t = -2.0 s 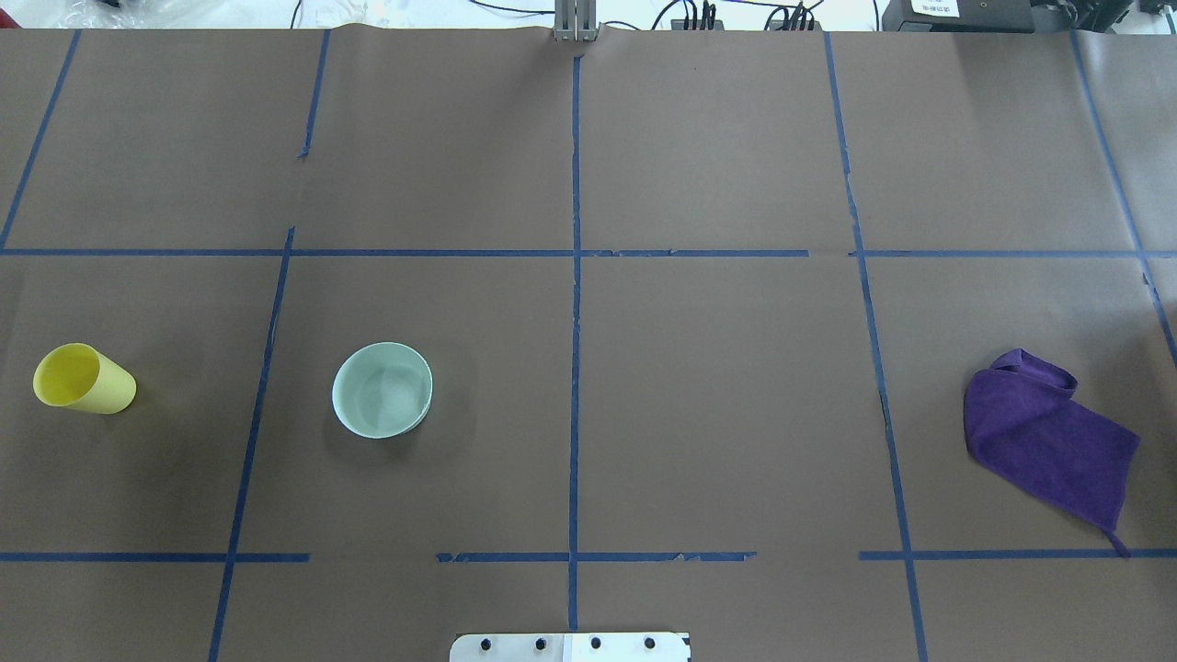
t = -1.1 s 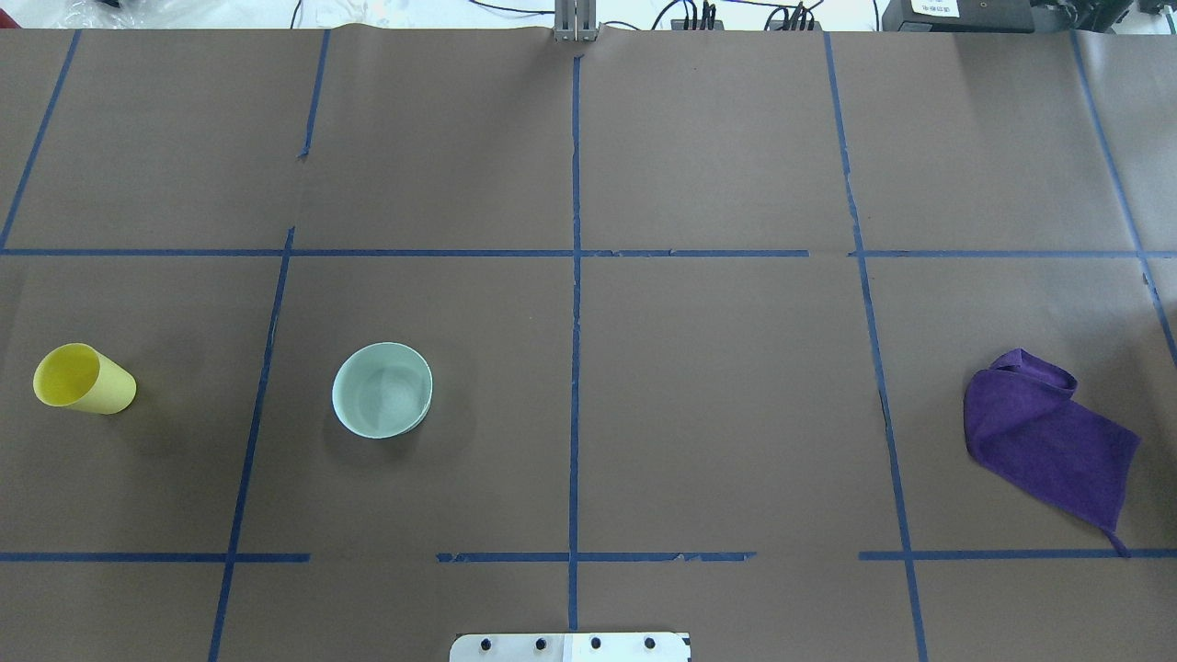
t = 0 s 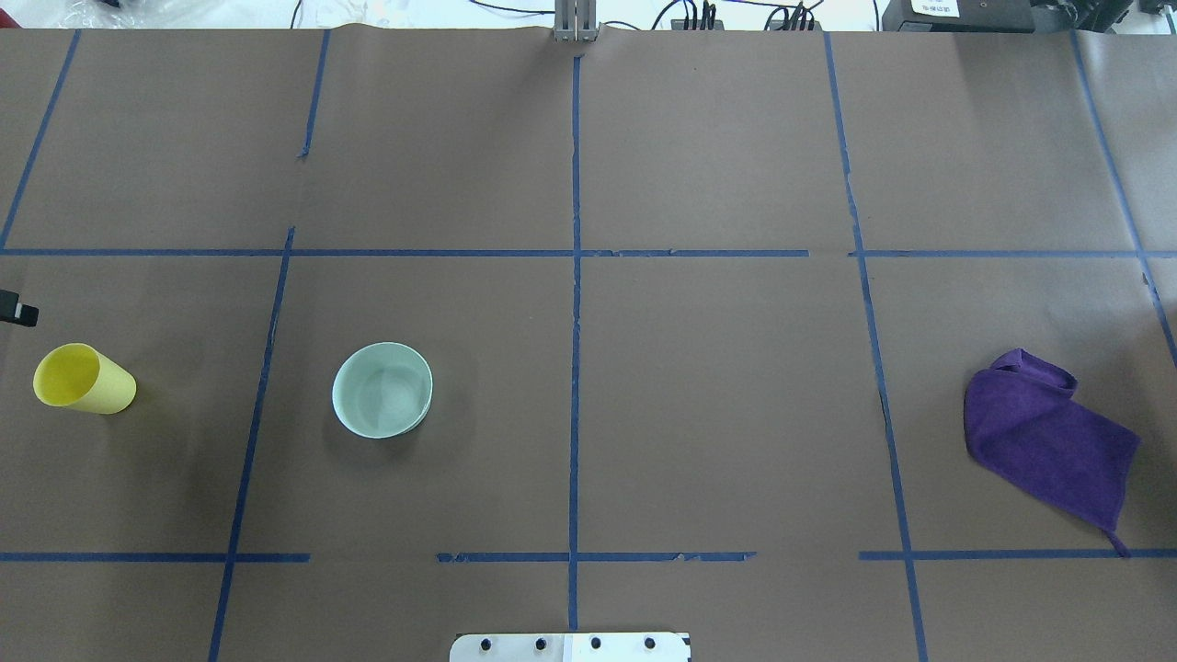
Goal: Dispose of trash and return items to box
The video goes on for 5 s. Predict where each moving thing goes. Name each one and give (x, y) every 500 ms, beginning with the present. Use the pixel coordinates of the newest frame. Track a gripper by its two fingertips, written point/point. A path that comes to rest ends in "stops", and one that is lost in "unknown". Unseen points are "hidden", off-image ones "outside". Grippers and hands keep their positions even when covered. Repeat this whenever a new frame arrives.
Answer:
yellow cup: (83, 379) (83, 379) (83, 378) (83, 374) (77, 354) (69, 327) hidden hidden hidden hidden hidden
left gripper: (37, 316)/(18, 314) (77, 348)/(59, 346) (84, 363)/(67, 362) (73, 367)/(61, 368) (61, 350)/(50, 352) (48, 326)/(39, 328) outside outside outside outside outside
right gripper: outside outside outside outside outside outside outside (1092, 309)/(1111, 305) (1061, 345)/(1079, 342) (1034, 375)/(1054, 371) (1023, 392)/(1043, 391)

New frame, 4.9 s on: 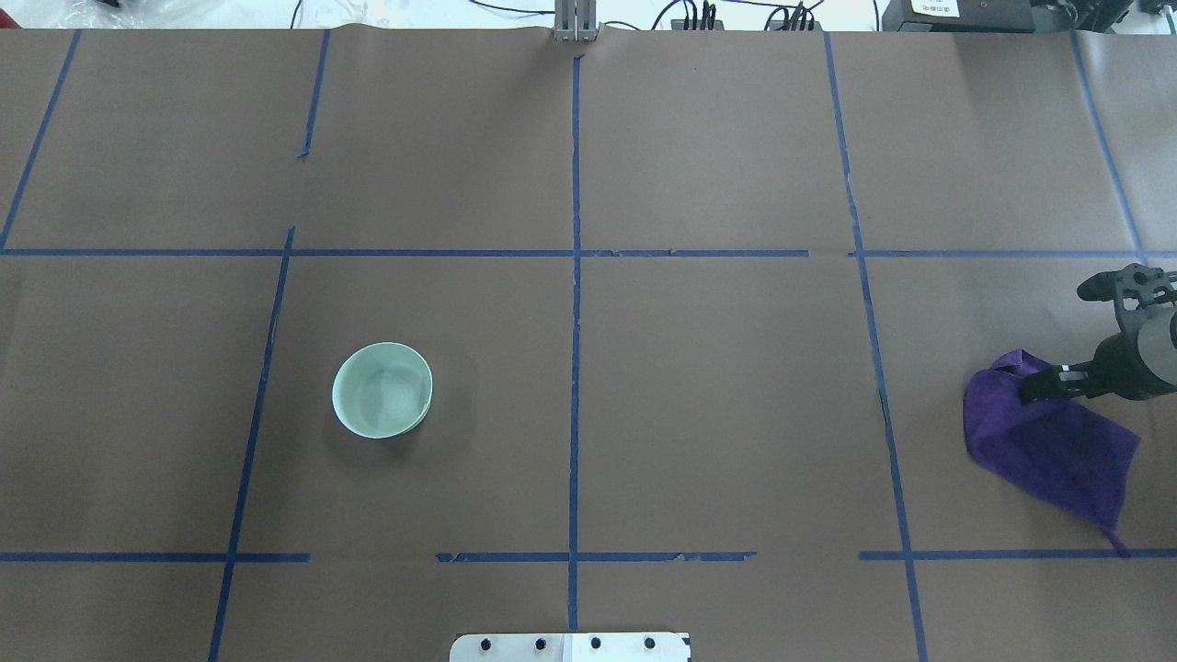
purple cloth: (1048, 440) (1048, 440) (1044, 433) (1053, 396) (1089, 262) (1101, 253) (1157, 250) (1164, 244) (1171, 239) hidden hidden
right gripper: (1021, 392)/(1043, 390) (1036, 392)/(1044, 395) (1045, 372)/(1051, 377) (1066, 341)/(1072, 347) (1137, 244)/(1143, 250) outside outside outside outside outside outside

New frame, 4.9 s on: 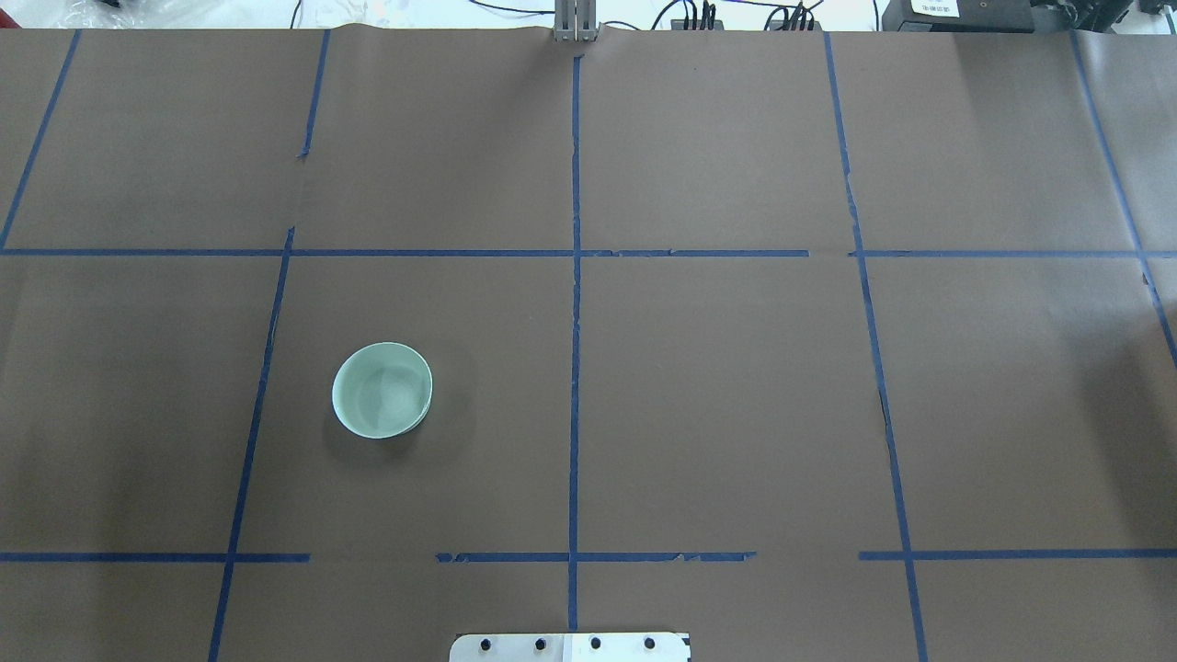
pale green bowl: (383, 390) (383, 390) (383, 390) (383, 390) (383, 390) (383, 390) (383, 390) (384, 390) (354, 360) (305, 314) (257, 267)
left gripper: outside outside outside (83, 200)/(61, 193) (205, 261)/(184, 256) (315, 319)/(295, 316) (373, 362)/(352, 360) (369, 380)/(354, 378) (329, 357)/(318, 355) (277, 313)/(266, 312) (225, 270)/(214, 269)

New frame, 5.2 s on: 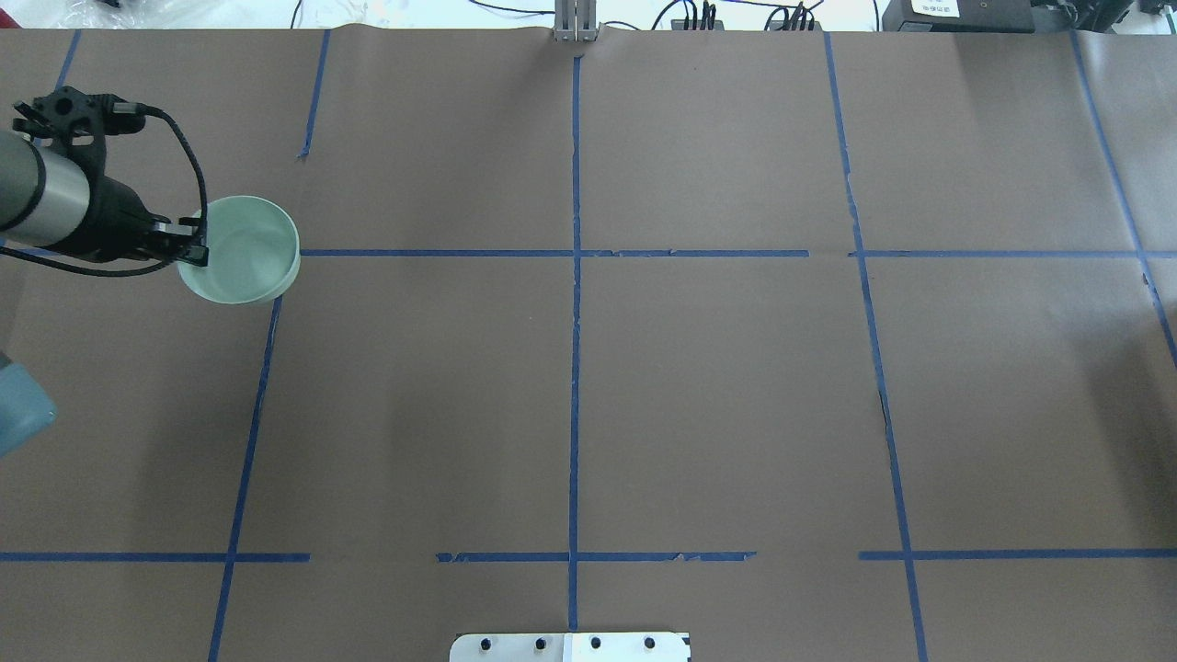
pale green bowl: (239, 250) (86, 197) hidden hidden hidden hidden hidden hidden hidden hidden hidden

